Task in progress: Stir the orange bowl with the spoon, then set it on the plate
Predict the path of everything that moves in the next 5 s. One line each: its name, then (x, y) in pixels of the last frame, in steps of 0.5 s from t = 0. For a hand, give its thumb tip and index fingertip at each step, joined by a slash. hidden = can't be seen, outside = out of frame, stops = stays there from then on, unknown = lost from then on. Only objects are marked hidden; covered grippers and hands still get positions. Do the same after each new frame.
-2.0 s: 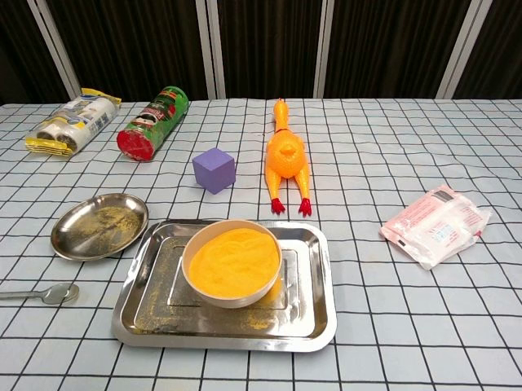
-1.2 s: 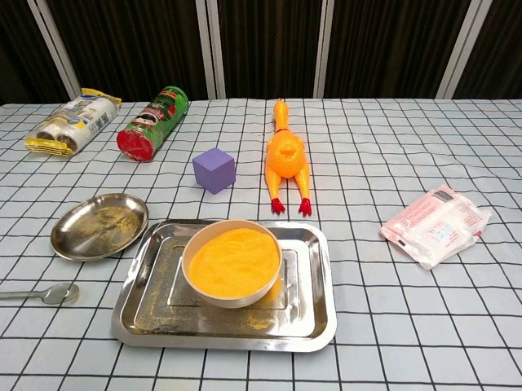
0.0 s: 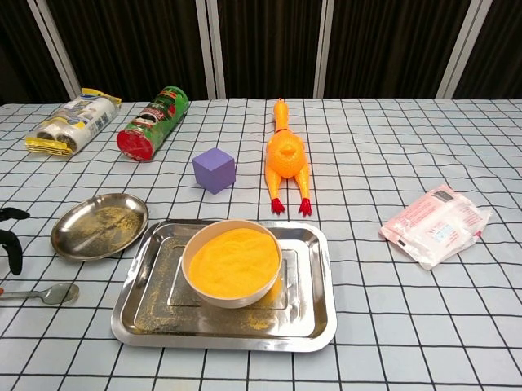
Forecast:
metal spoon: (39, 294) (39, 294) (39, 292) (38, 287) (48, 251) (111, 221) (193, 229) (209, 242) stops
five-fingered robot hand: (2, 291)/(16, 272) (19, 299)/(30, 285) (22, 298)/(30, 286) (21, 292)/(28, 281) (37, 255)/(43, 245) (97, 223)/(105, 213) (174, 228)/(183, 216) (179, 234)/(197, 205) (143, 223)/(168, 177) (151, 216)/(164, 182) (181, 230)/(191, 202)

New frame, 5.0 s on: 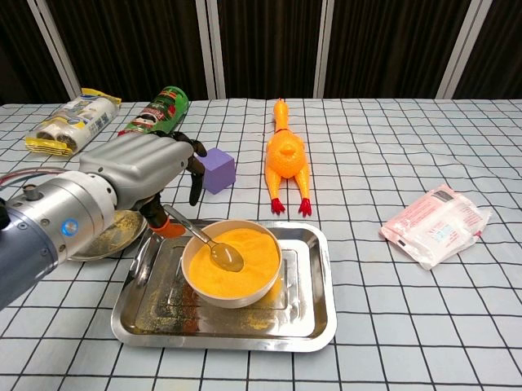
metal spoon: (209, 242) (210, 240) (212, 237) (209, 231) (212, 234) (202, 229) (198, 239) (195, 245) (196, 255) (196, 265) (196, 267)
five-fingered robot hand: (184, 231)/(193, 204) (187, 228)/(194, 209) (187, 224)/(190, 213) (183, 219)/(186, 210) (184, 229)/(184, 221) (171, 226)/(170, 218) (163, 239)/(162, 231) (157, 250)/(154, 241) (157, 258)/(158, 249) (161, 260)/(166, 252) (155, 255)/(165, 230)

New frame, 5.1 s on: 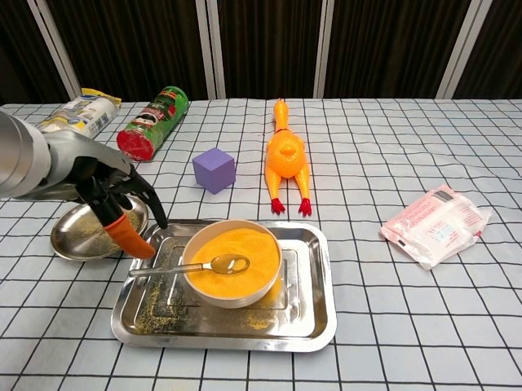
metal spoon: (196, 267) (196, 267) (196, 267) (196, 267) (196, 267) (198, 261) (200, 255) stops
five-fingered robot hand: (153, 254)/(164, 226) (117, 198)/(144, 178) (97, 232)/(140, 221) (121, 281)/(170, 274) (120, 287)/(166, 286) (127, 280)/(169, 278) (119, 274)/(160, 266) (89, 250)/(125, 225) (116, 189)/(145, 154) (144, 225)/(164, 195) (161, 242)/(177, 218)

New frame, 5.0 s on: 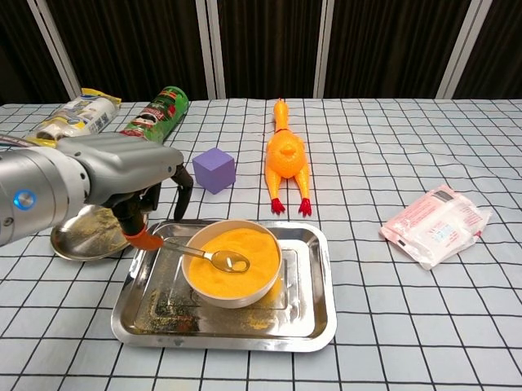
metal spoon: (201, 253) (201, 253) (201, 253) (201, 254) (200, 254) (199, 248) (198, 232) (200, 224) (180, 227) (190, 240) (203, 237)
five-fingered robot hand: (162, 243)/(178, 219) (168, 251)/(181, 232) (175, 253)/(185, 239) (176, 253)/(184, 242) (175, 252)/(181, 242) (176, 237)/(182, 234) (178, 216)/(182, 214) (180, 203)/(184, 202) (163, 199)/(167, 198) (174, 213)/(178, 211) (187, 211)/(191, 209)

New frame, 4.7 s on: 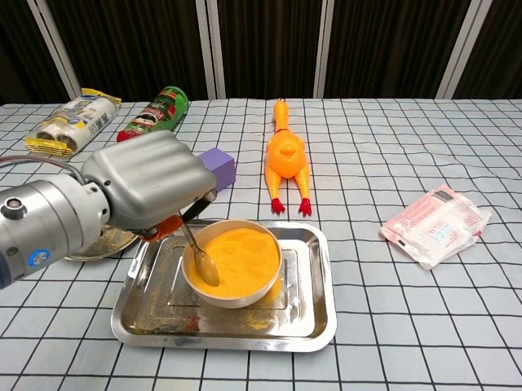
metal spoon: (196, 247) (208, 230) (221, 230) (209, 245) (206, 243) (211, 221) (213, 209) (219, 209) (219, 228) (210, 225) (211, 224)
five-fingered robot hand: (180, 220)/(184, 218) (192, 205)/(196, 203) (203, 206)/(207, 203) (190, 219)/(194, 217) (189, 218)/(193, 215) (192, 199)/(196, 195) (192, 186)/(196, 182) (201, 185)/(205, 181) (199, 204)/(204, 200) (190, 199)/(194, 196) (192, 199)/(196, 196)

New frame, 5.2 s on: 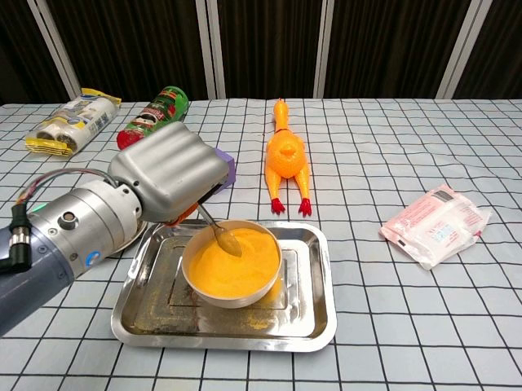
metal spoon: (215, 227) (218, 242) (205, 231) (196, 239) (198, 242) (202, 233) (202, 221) (192, 221) (161, 201) (66, 177) (59, 205)
five-fingered robot hand: (197, 204)/(201, 200) (198, 217)/(202, 214) (185, 204)/(189, 201) (175, 214)/(180, 211) (178, 218)/(182, 215) (181, 208)/(185, 204) (179, 197)/(183, 194) (170, 197)/(174, 195) (137, 181)/(142, 177) (41, 163)/(45, 160) (33, 192)/(37, 190)

